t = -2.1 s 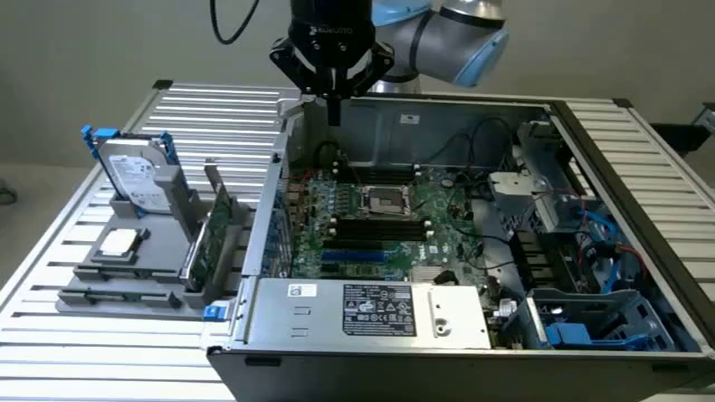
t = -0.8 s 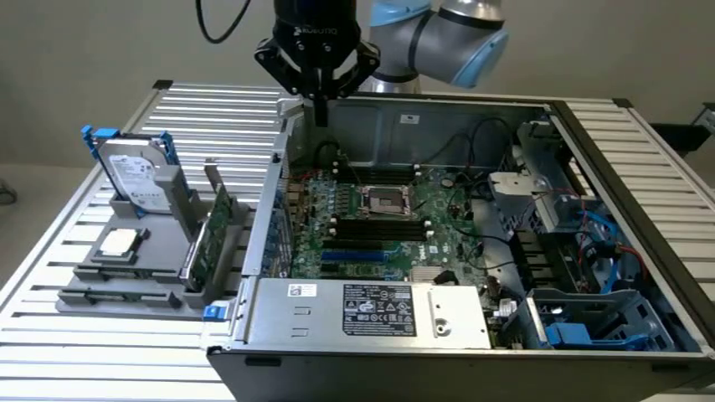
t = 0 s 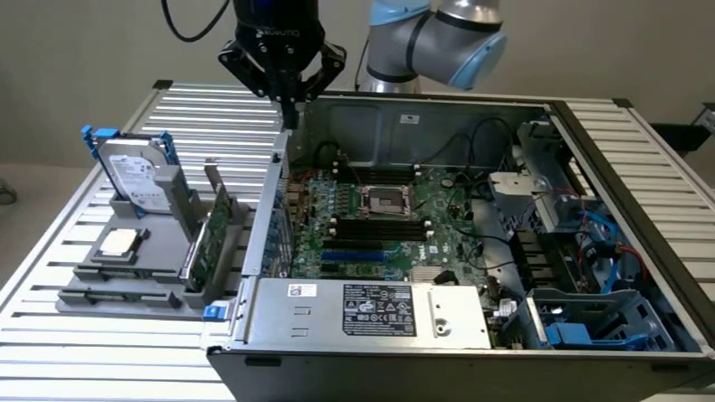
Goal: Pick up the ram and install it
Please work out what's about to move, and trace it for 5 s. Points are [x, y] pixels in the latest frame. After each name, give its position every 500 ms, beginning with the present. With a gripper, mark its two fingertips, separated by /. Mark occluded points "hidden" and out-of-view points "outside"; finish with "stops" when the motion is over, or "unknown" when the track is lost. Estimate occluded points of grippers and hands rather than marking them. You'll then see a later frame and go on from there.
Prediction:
gripper: [294, 123]/[293, 123] [274, 125]/[274, 125] [254, 127]/[253, 127] [233, 129]/[232, 129] [212, 131]/[212, 131] [191, 133]/[190, 133] [171, 136]/[170, 136] [155, 142]/[155, 142] [144, 151]/[144, 151] [131, 160]/[130, 159] [114, 167]/[113, 167]

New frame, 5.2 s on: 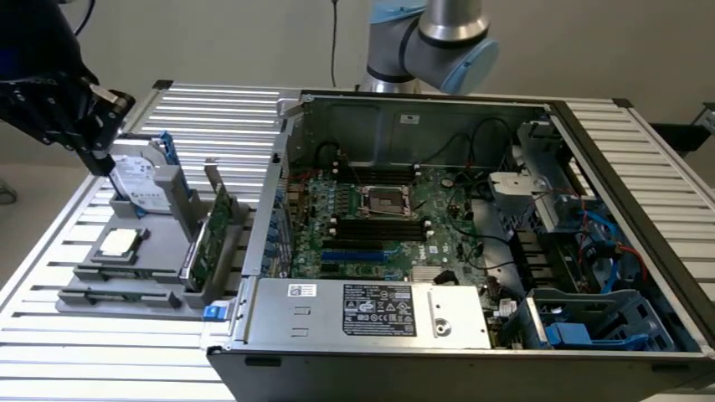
gripper: [106, 169]/[105, 169] [87, 175]/[86, 175] [78, 177]/[77, 176] [78, 177]/[77, 176] [78, 177]/[77, 176] [77, 177]/[77, 177] [77, 178]/[76, 178] [77, 179]/[76, 179] stops

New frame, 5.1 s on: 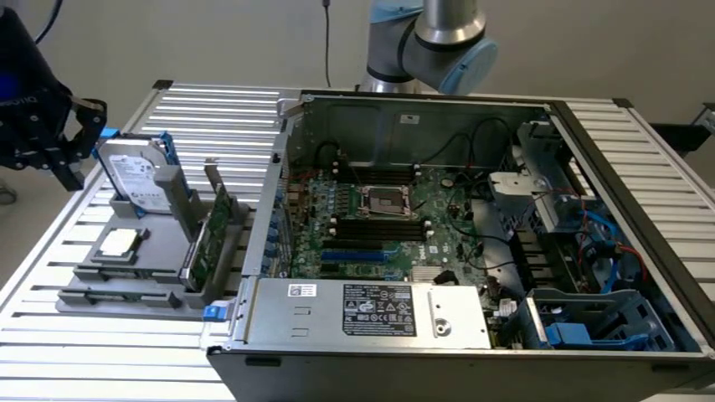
gripper: [76, 185]/[75, 185] [75, 186]/[74, 187] [75, 188]/[74, 189] [74, 191]/[74, 191] [73, 193]/[73, 193] [74, 196]/[73, 196] [75, 198]/[75, 198] [76, 201]/[76, 201] [77, 203]/[77, 204] stops

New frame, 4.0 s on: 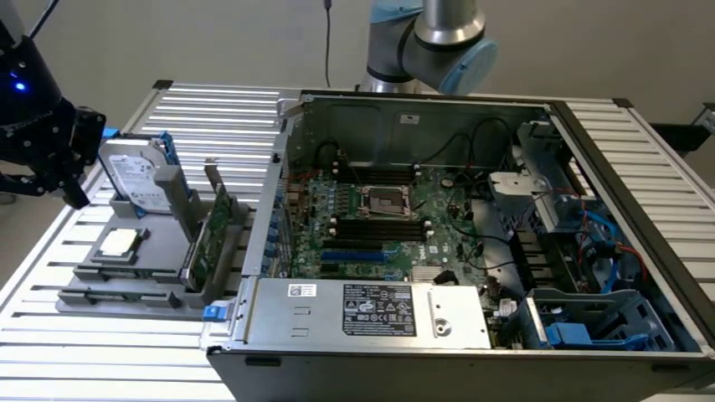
gripper: [77, 203]/[77, 204] [79, 206]/[78, 206] [80, 208]/[80, 208] [82, 211]/[81, 211] [83, 213]/[83, 213] [85, 215]/[84, 216] [90, 213]/[80, 226] [92, 220]/[80, 238] [93, 229]/[81, 247] [95, 236]/[84, 255] [98, 243]/[87, 261]

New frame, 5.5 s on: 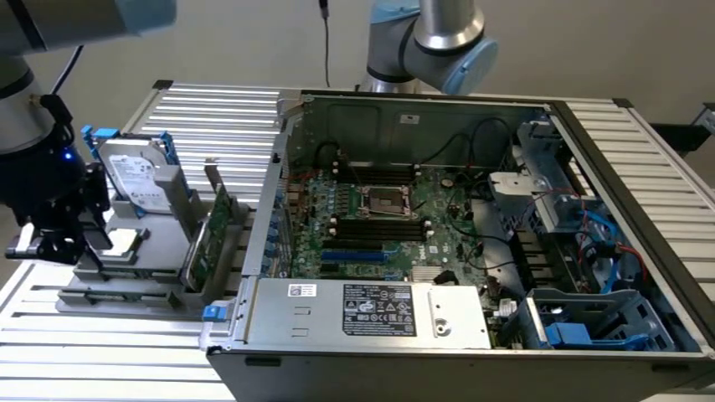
gripper: [102, 249]/[92, 268] [108, 257]/[99, 276] [108, 268]/[99, 288] [110, 274]/[101, 294] [114, 278]/[106, 297] [117, 281]/[109, 300] [121, 285]/[112, 304] stops

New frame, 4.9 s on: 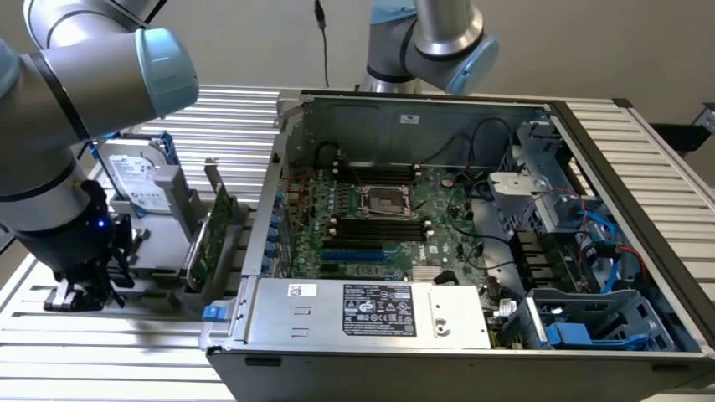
green RAM stick: [116, 297] [116, 297] [116, 297] [116, 297] [116, 297] [115, 296] [109, 287] [104, 277] [98, 265] [95, 251] [95, 236]
gripper: [124, 288]/[115, 307] [125, 289]/[115, 308] [125, 291]/[116, 308] [123, 295]/[119, 303] [121, 298]/[120, 300] [121, 297]/[119, 299] [114, 288]/[113, 291] [107, 278]/[105, 281] [100, 266]/[99, 268] [97, 252]/[96, 255] [98, 237]/[96, 240]

